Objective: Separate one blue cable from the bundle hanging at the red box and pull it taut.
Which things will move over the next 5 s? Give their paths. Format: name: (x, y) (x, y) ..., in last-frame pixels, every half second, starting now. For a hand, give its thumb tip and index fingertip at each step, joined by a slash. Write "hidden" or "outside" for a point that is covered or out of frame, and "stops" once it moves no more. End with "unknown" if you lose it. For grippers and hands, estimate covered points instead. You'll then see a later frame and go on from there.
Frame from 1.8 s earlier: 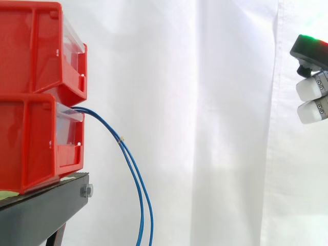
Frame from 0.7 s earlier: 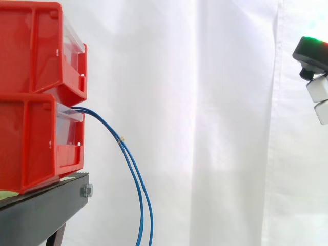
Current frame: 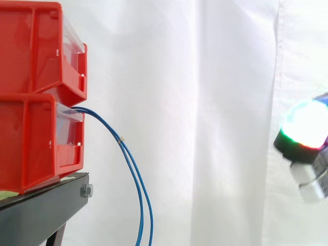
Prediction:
single blue cable: (130, 159) (130, 159) (130, 159) (130, 159) (130, 159) (130, 159) (130, 159) (130, 159) (132, 159) (136, 160) (141, 161)
tied pair of blue cables: (130, 158) (130, 158) (130, 158) (130, 158) (130, 158) (130, 158) (130, 158) (130, 158) (132, 158) (135, 158) (138, 157)
five-fingered robot hand: (327, 69)/(289, 130) (286, 114)/(239, 181) (241, 159)/(203, 214) (190, 192)/(159, 241) (156, 181)/(116, 237) (147, 175)/(100, 235) (139, 159)/(91, 222) (135, 147)/(89, 211) (135, 135)/(92, 198) (136, 117)/(97, 180) (142, 125)/(107, 182)

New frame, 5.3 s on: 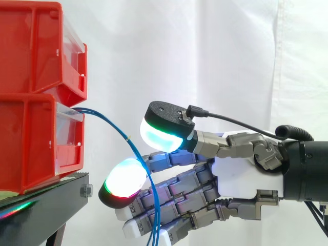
single blue cable: (144, 162) (153, 160) (154, 153) (156, 146) (157, 138) (161, 140) (164, 144) (164, 144) (159, 148) (163, 149) (169, 147)
tied pair of blue cables: (140, 156) (150, 154) (154, 150) (158, 146) (162, 141) (158, 144) (135, 155) (129, 159) stops
five-fingered robot hand: (145, 131)/(113, 184) (144, 132)/(126, 176) (142, 124)/(125, 162) (141, 117)/(125, 147) (139, 109)/(125, 133) (142, 115)/(128, 134) (153, 122)/(130, 131) (147, 100)/(130, 136) (146, 100)/(126, 145) (144, 101)/(126, 144) (142, 106)/(128, 143)

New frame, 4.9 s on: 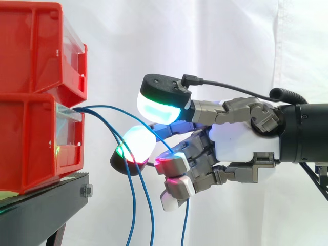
single blue cable: (168, 147) (171, 146) (178, 142) (185, 135) (191, 128) (189, 124) (183, 120) (184, 122) (187, 126) (187, 126) (192, 125)
five-fingered robot hand: (142, 105)/(128, 143) (142, 110)/(129, 143) (146, 102)/(135, 138) (151, 98)/(142, 130) (156, 95)/(148, 122) (158, 91)/(150, 121) (156, 95)/(151, 122) (157, 96)/(151, 122) (159, 93)/(152, 124) (159, 99)/(152, 124) (159, 97)/(151, 119)

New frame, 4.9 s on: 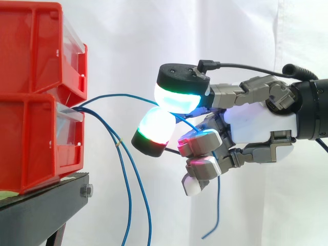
single blue cable: (191, 126) (195, 122) (194, 109) (196, 103) (197, 108) (195, 113) (194, 116) (193, 117) (192, 113) (192, 109) (192, 108)
five-fingered robot hand: (159, 98)/(151, 120) (159, 95)/(152, 115) (159, 80)/(154, 103) (159, 71)/(157, 96) (161, 74)/(158, 101) (163, 84)/(156, 108) (163, 81)/(157, 111) (163, 73)/(158, 112) (163, 78)/(159, 110) (163, 82)/(159, 107) (163, 83)/(160, 106)

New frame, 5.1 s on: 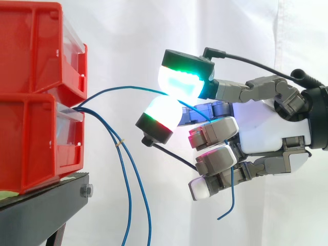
single blue cable: (193, 108) (192, 112) (194, 144) (192, 135) stops
five-fingered robot hand: (163, 83)/(160, 106) (163, 88)/(162, 111) (177, 125)/(174, 149) (175, 114)/(171, 139) stops

